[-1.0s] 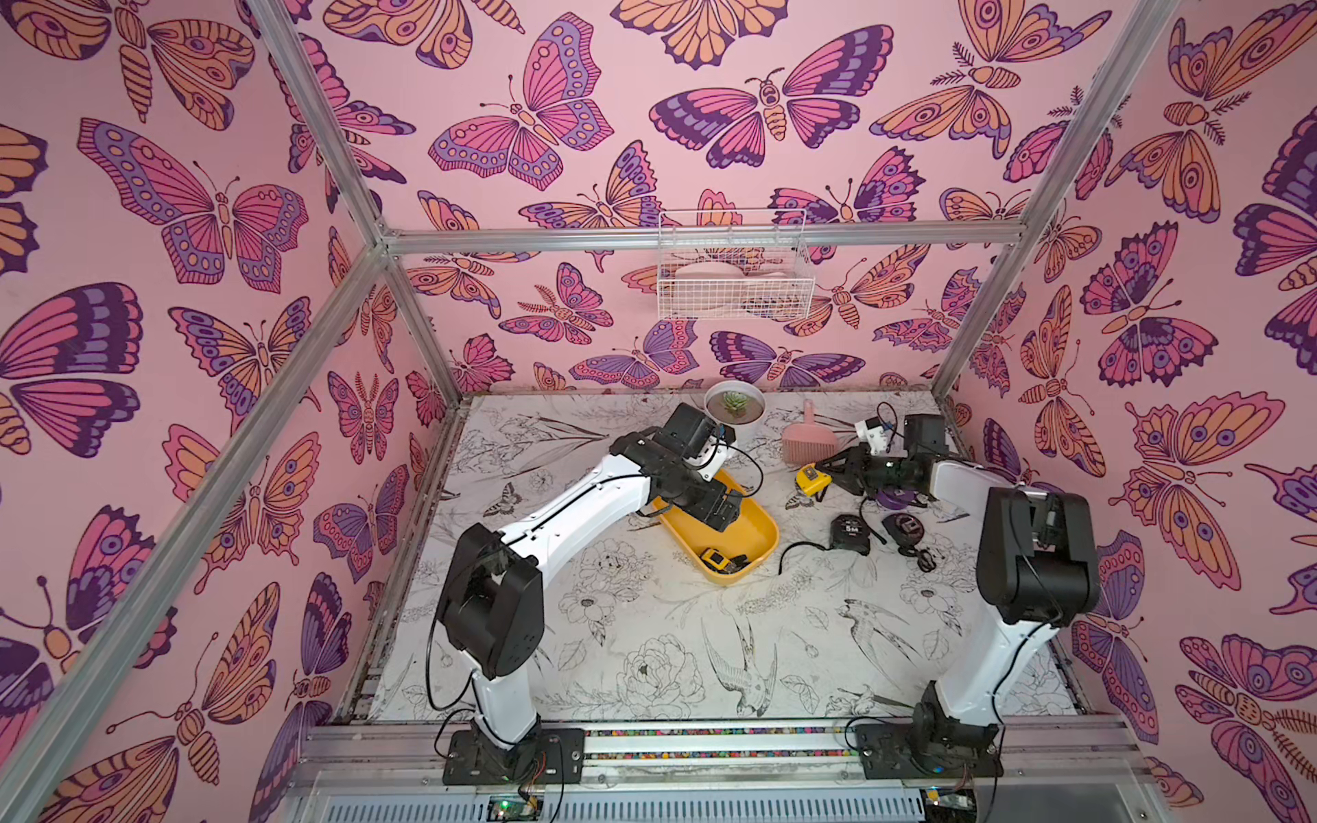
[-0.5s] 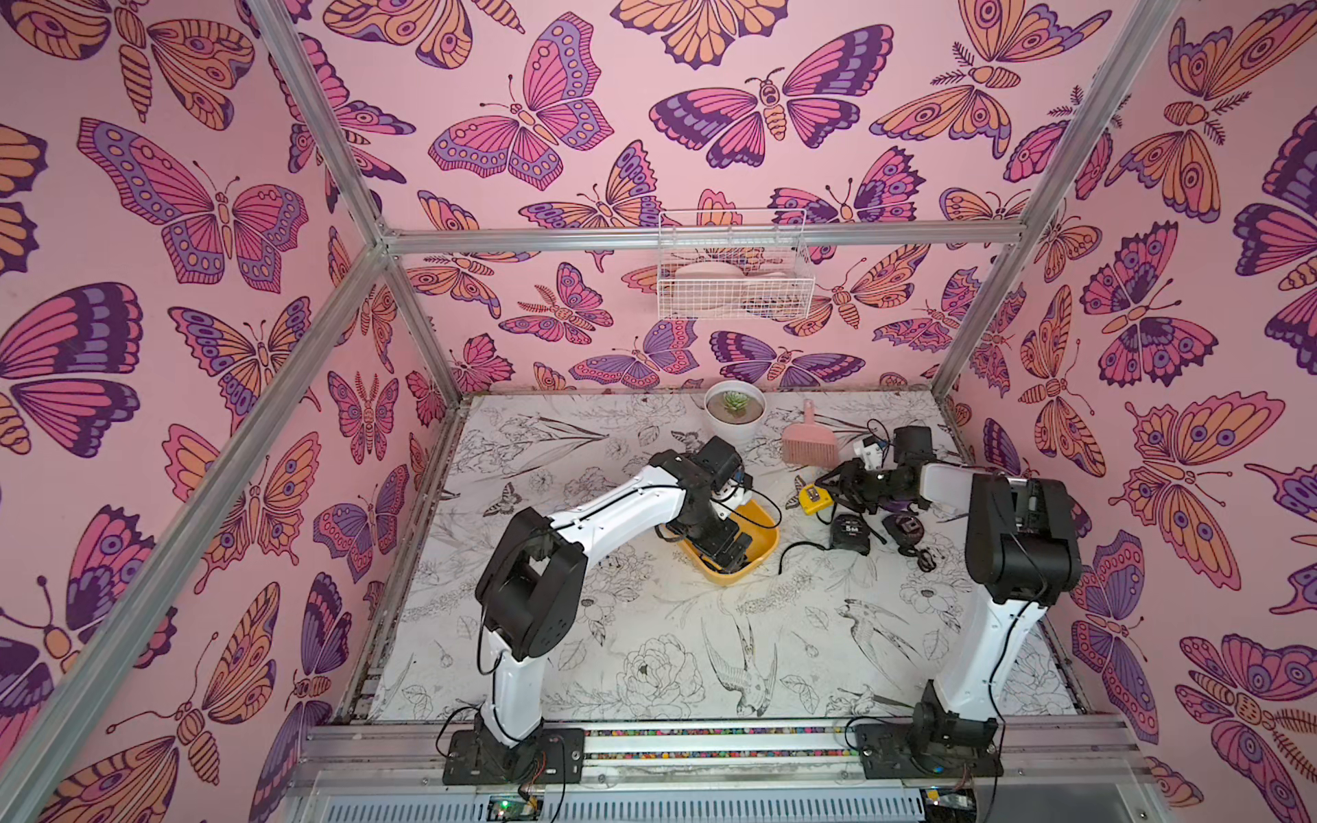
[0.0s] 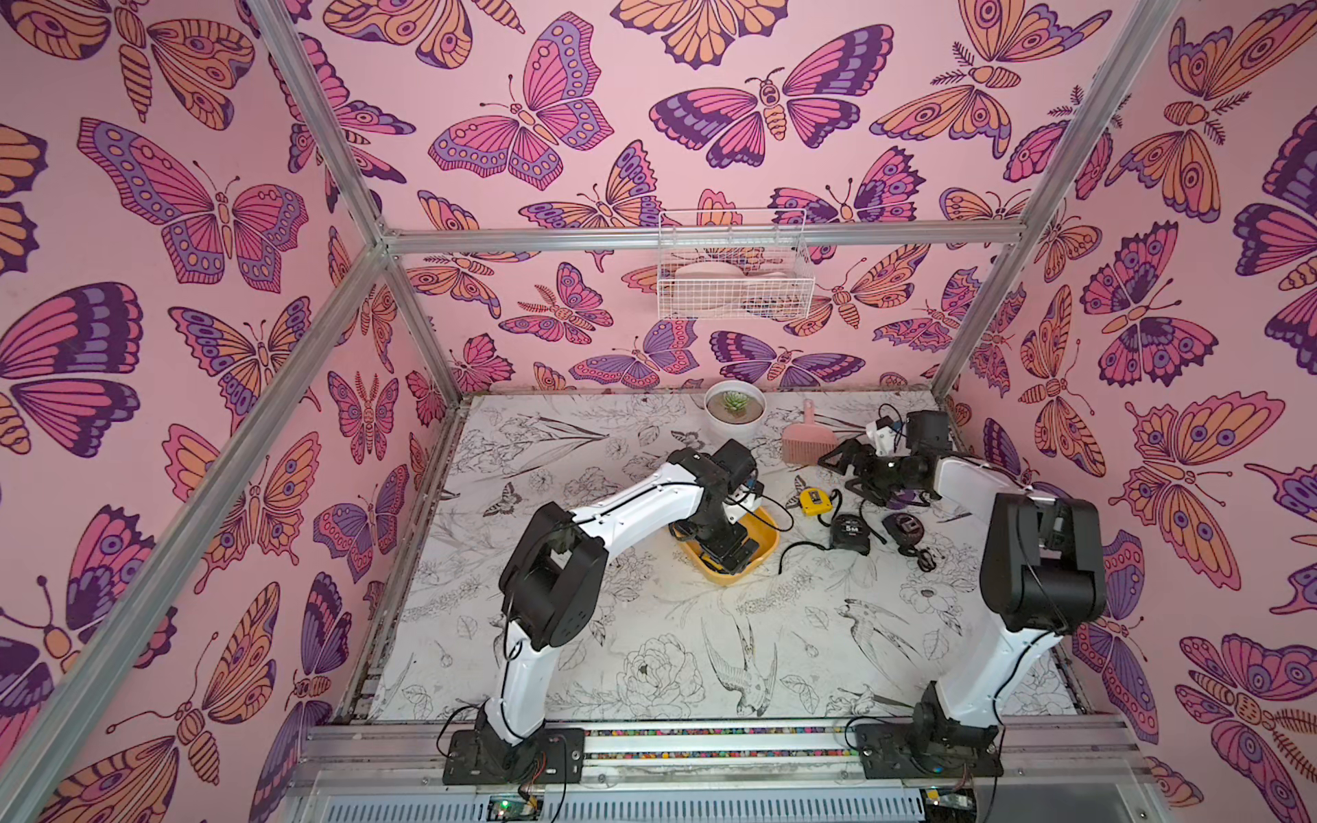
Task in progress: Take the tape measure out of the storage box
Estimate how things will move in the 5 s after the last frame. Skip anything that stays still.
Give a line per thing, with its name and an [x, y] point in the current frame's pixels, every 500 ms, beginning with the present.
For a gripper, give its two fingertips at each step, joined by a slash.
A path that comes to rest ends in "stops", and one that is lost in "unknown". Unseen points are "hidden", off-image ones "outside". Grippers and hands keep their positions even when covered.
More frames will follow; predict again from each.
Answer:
black tape measure with yellow accents: [714, 558] [714, 558] [713, 555] [708, 548] [723, 492] [730, 482] [728, 494] [727, 505] [728, 512] [726, 521] [737, 516]
robot's left gripper: [703, 539]/[742, 570] [703, 544]/[736, 571] [700, 547]/[725, 567] [697, 540]/[723, 557] [708, 480]/[738, 492] [714, 473]/[743, 479] [714, 490]/[742, 492] [715, 502]/[741, 502] [718, 511]/[744, 509] [716, 518]/[741, 513] [703, 509]/[744, 504]
robot's right gripper: [819, 461]/[845, 485] [825, 461]/[855, 481] [821, 463]/[851, 482] [815, 468]/[842, 489] [780, 483]/[797, 511] [752, 493]/[769, 514] [749, 534]/[770, 531] [729, 553]/[754, 527] [731, 545]/[756, 519] [722, 525]/[729, 516] [724, 524]/[733, 513]

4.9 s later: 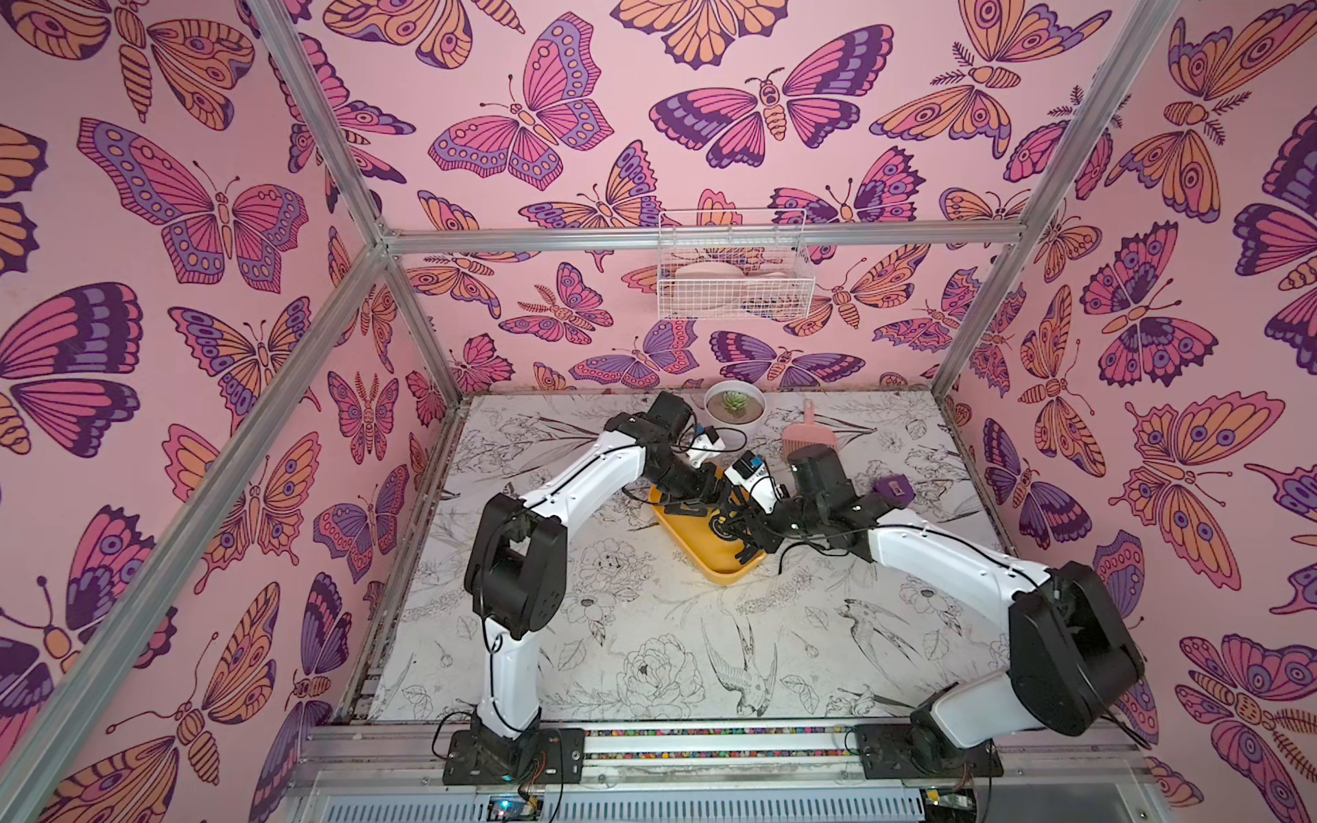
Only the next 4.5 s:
black tape measure with yellow accents: [726, 525] [779, 480] [799, 456] [783, 472] [784, 489] [792, 491] stops
robot's left gripper: [707, 514]/[746, 509] [675, 461]/[719, 460] [658, 486]/[705, 488] [650, 496]/[697, 499] [644, 492]/[692, 496] [573, 482]/[629, 482] [475, 528]/[530, 511] [497, 525]/[549, 515] [511, 509]/[562, 505] [511, 509]/[562, 505]
robot's right gripper: [723, 528]/[732, 517] [786, 492]/[797, 491] [803, 443]/[811, 450] [773, 474]/[780, 482] [765, 471]/[796, 488] [805, 425]/[848, 432] [893, 498]/[945, 516] [873, 511]/[924, 521] [865, 497]/[914, 503] [864, 497]/[913, 502]

